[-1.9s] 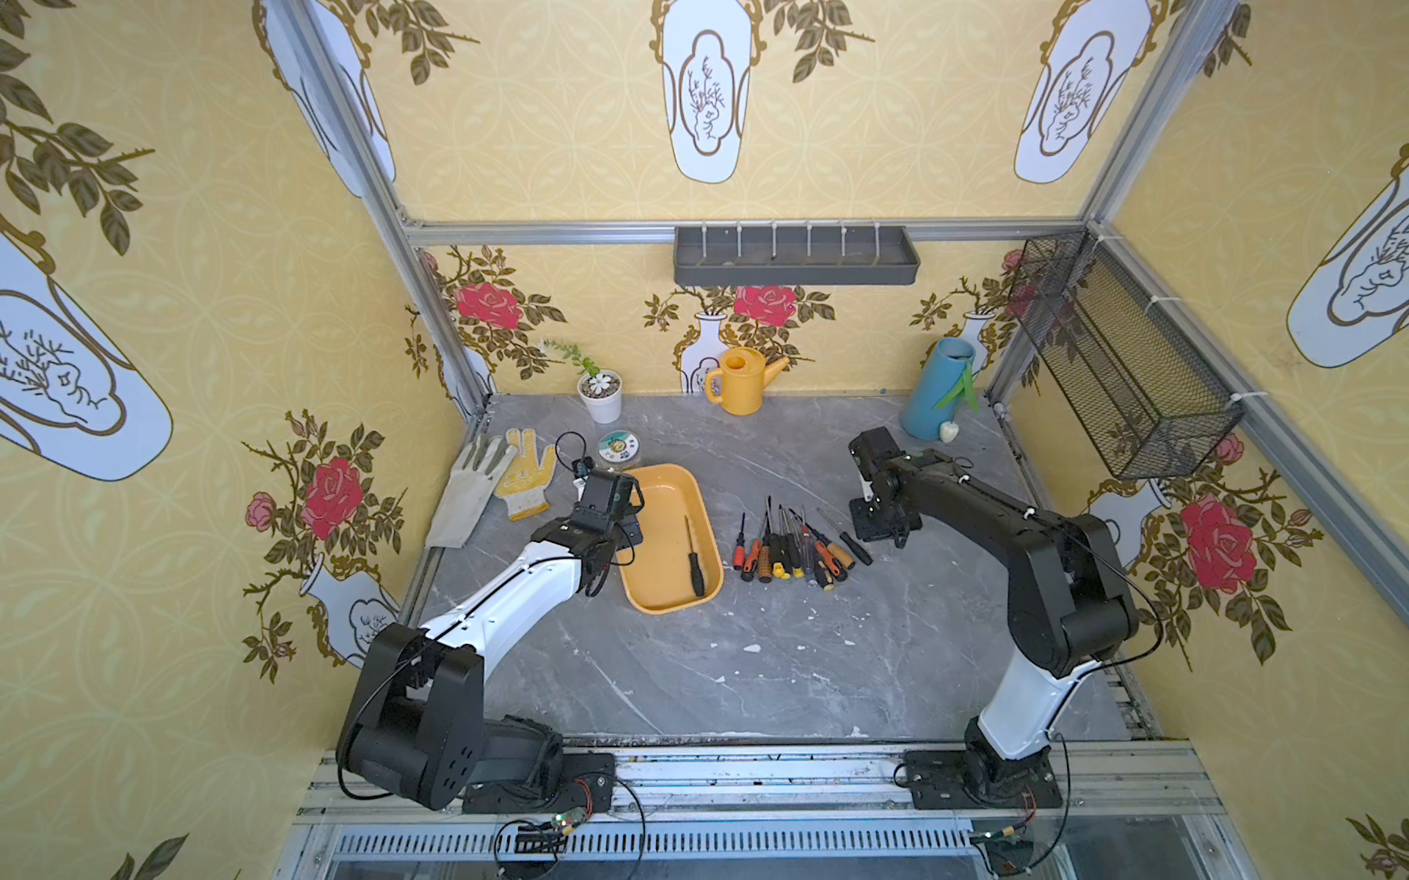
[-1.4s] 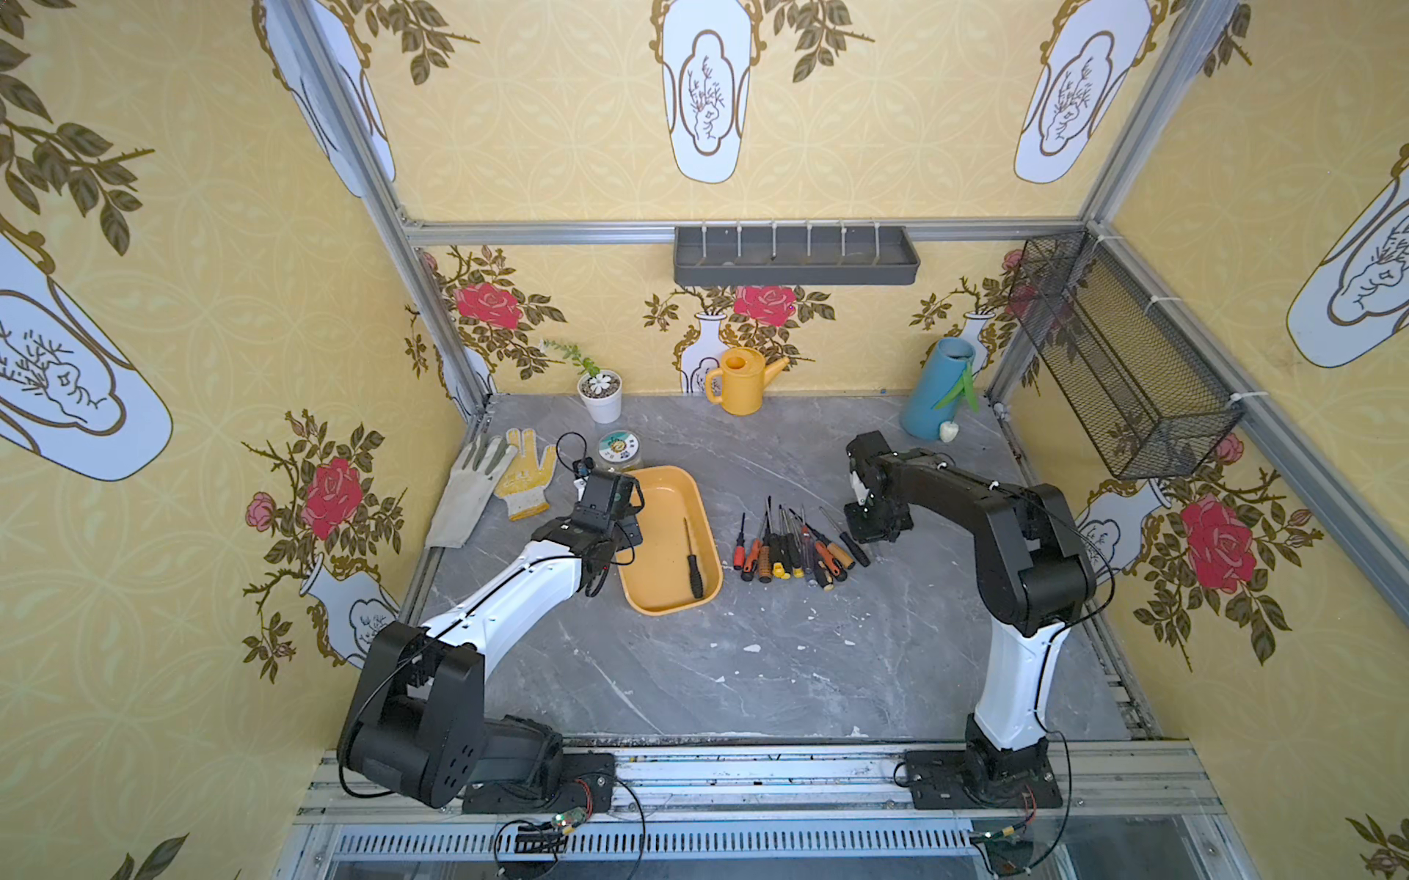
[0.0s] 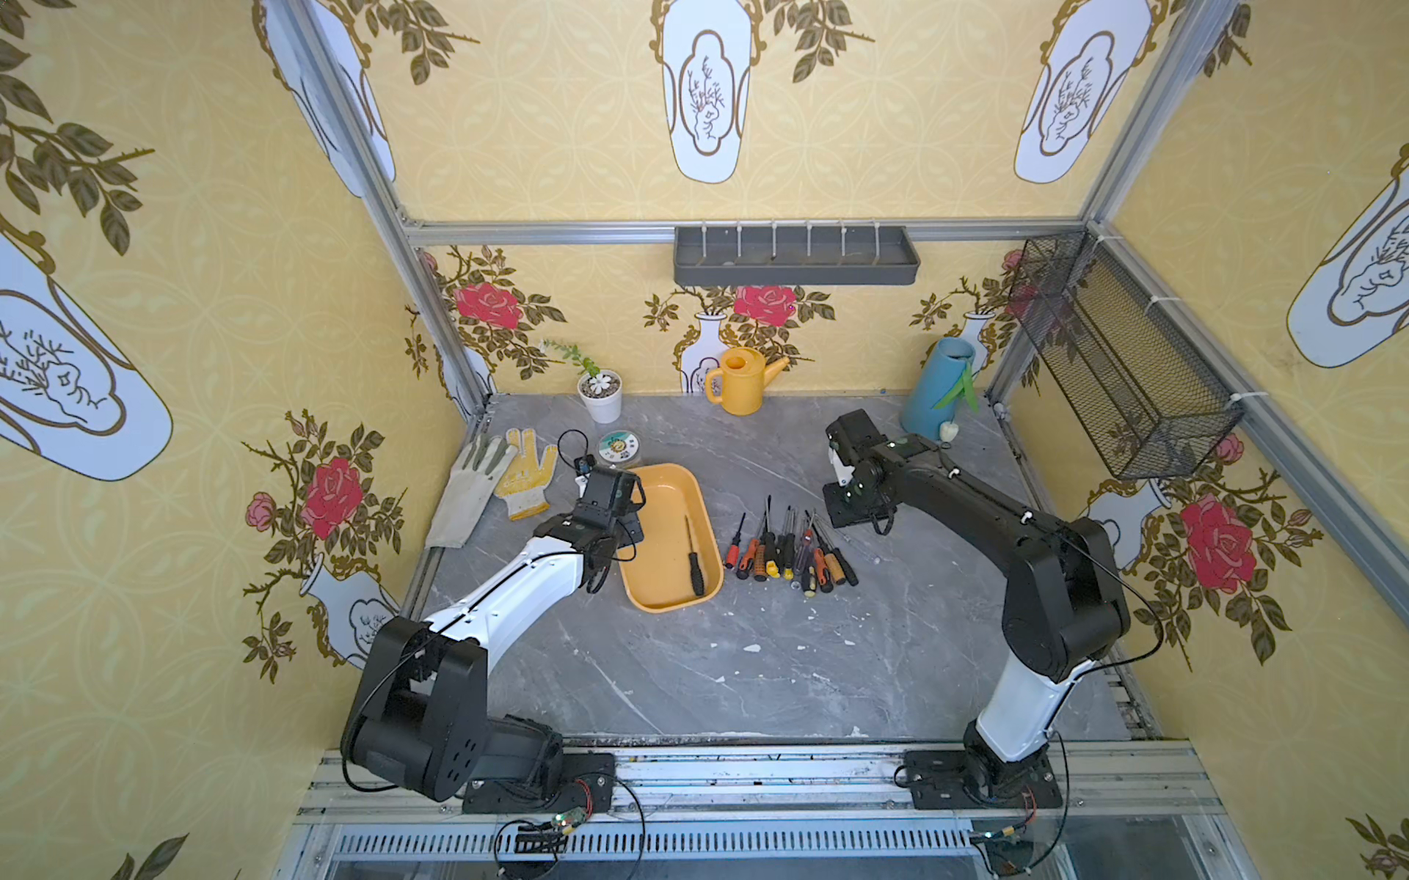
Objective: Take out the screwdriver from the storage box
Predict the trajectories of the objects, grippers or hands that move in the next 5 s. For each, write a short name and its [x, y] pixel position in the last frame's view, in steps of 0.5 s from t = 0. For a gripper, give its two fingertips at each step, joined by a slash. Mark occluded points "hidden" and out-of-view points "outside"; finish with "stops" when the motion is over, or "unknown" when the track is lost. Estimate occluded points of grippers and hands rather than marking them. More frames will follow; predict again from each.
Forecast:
black-handled screwdriver: [694, 559] [694, 559] [694, 559] [696, 561] [696, 561] [695, 561] [687, 561] [689, 563] [691, 559] [707, 535] [742, 518]
robot's right gripper: [831, 518]/[857, 513] [761, 515]/[786, 508] [696, 545]/[719, 536] [672, 567]/[696, 557] [680, 567]/[703, 559] [681, 571]/[704, 565] [679, 575]/[693, 572] [684, 574]/[693, 572] [684, 568]/[693, 566] [691, 547]/[701, 545] [738, 511]/[748, 509]

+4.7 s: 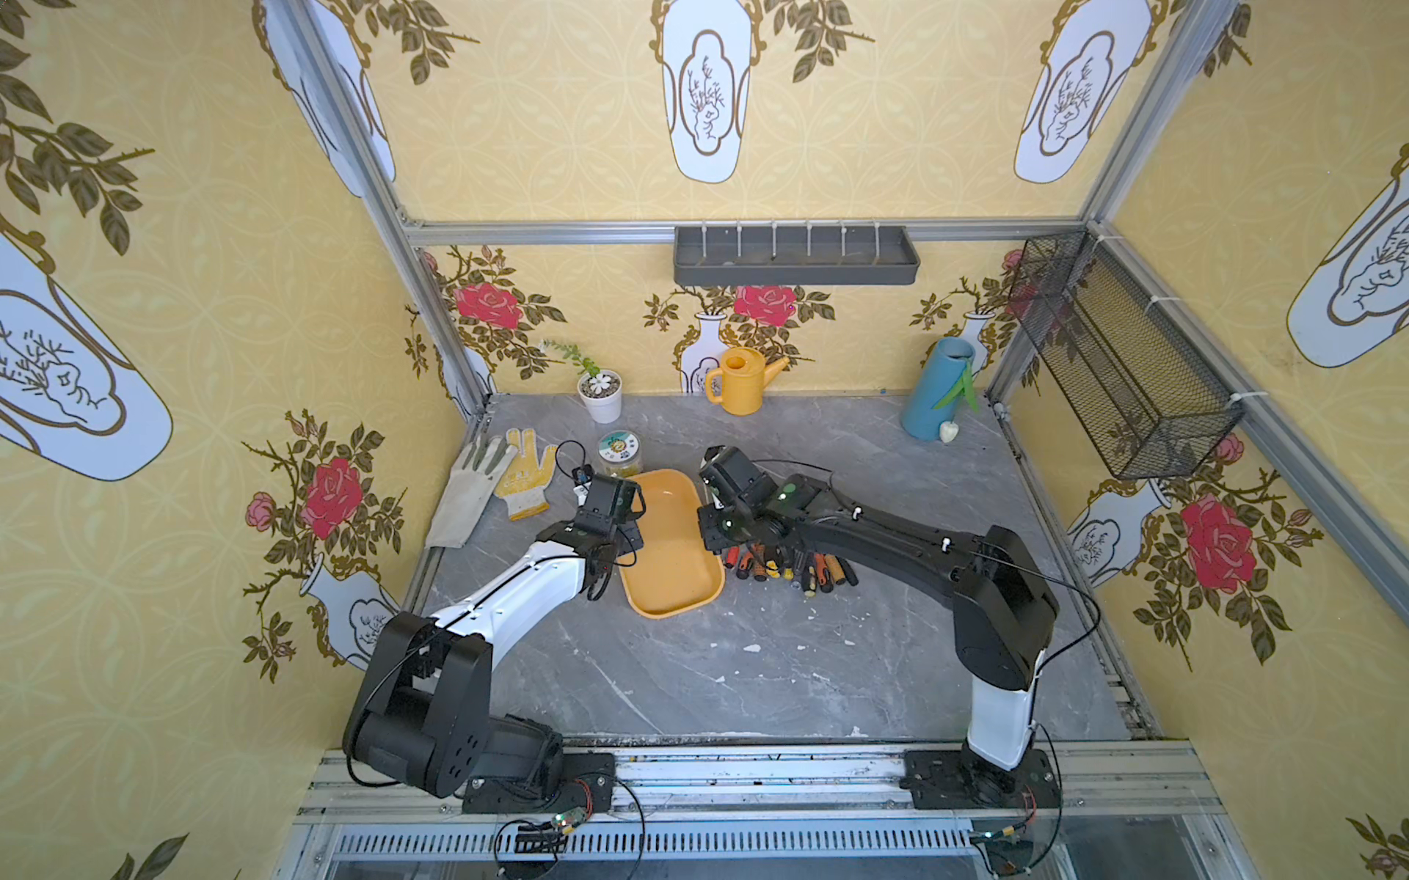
black-handled screwdriver: [713, 526] [762, 513] [777, 526] [786, 542] stops
robot's left gripper: [611, 532]/[616, 530] [612, 531]/[616, 530] [612, 530]/[616, 528] [612, 530]/[616, 528] [612, 530]/[616, 528] [613, 527]/[617, 526] [618, 513]/[623, 512] [623, 523]/[628, 522] [613, 527]/[635, 524] [574, 491]/[631, 477] [528, 487]/[591, 474]
robot's right gripper: [705, 528]/[715, 526] [759, 510]/[769, 509] [775, 525]/[785, 524] [777, 537]/[787, 537] [775, 544]/[788, 543] [774, 537]/[796, 537] [783, 521]/[808, 521] [791, 521]/[818, 520] stops

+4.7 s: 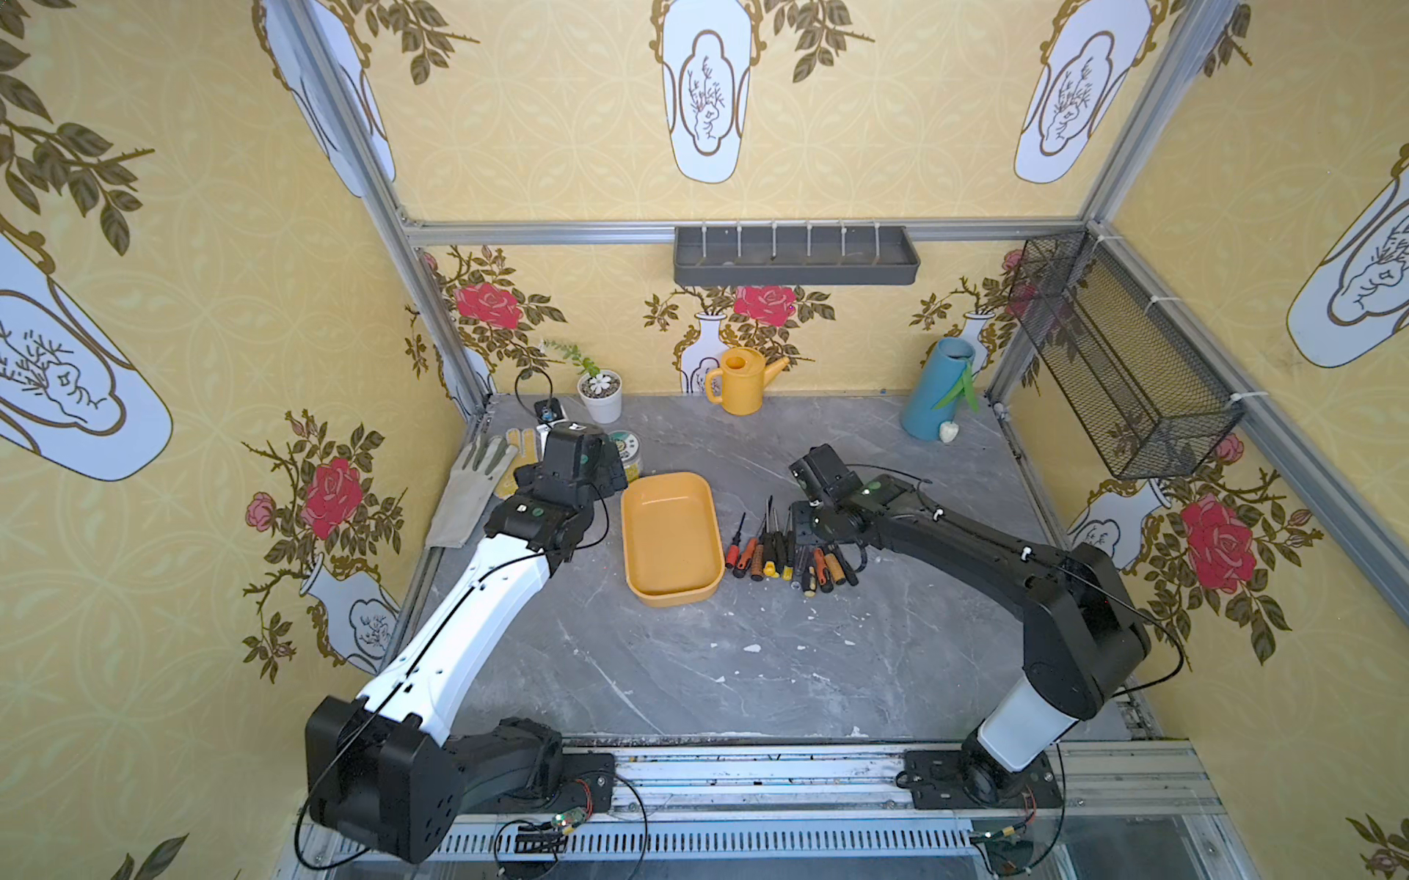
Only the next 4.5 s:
robot's left gripper: [544, 470]/[605, 454] [523, 502]/[584, 491] [530, 509]/[590, 500] [523, 539]/[581, 526] stops
robot's right gripper: [797, 526]/[825, 524] [786, 518]/[839, 512] [810, 500]/[866, 491] [863, 477]/[922, 467] [885, 512]/[941, 505] [893, 534]/[948, 531] [906, 535]/[960, 539] stops

